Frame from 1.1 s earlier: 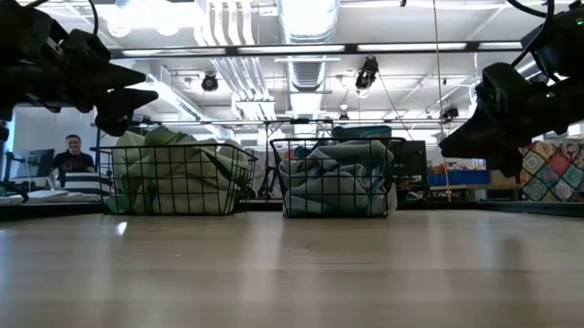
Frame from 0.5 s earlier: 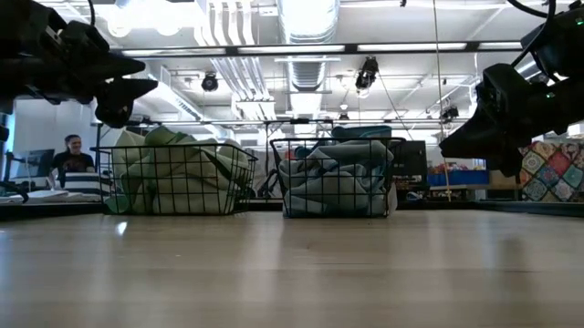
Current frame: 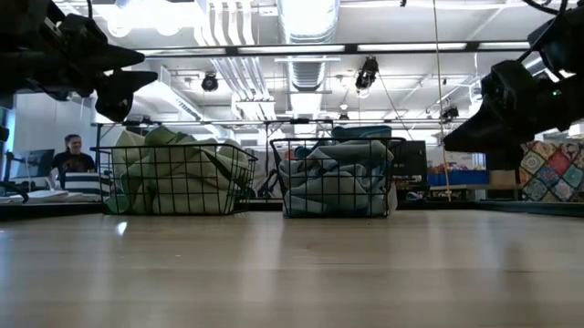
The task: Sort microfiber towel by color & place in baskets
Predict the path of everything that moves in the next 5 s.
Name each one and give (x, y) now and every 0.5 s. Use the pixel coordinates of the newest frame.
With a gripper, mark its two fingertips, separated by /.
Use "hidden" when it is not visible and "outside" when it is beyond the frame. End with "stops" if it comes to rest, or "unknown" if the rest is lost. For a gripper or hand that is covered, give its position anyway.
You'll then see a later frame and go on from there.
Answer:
right gripper: (443, 139)/(444, 148) (444, 106)/(443, 113) (447, 91)/(445, 98) (450, 82)/(448, 90) stops

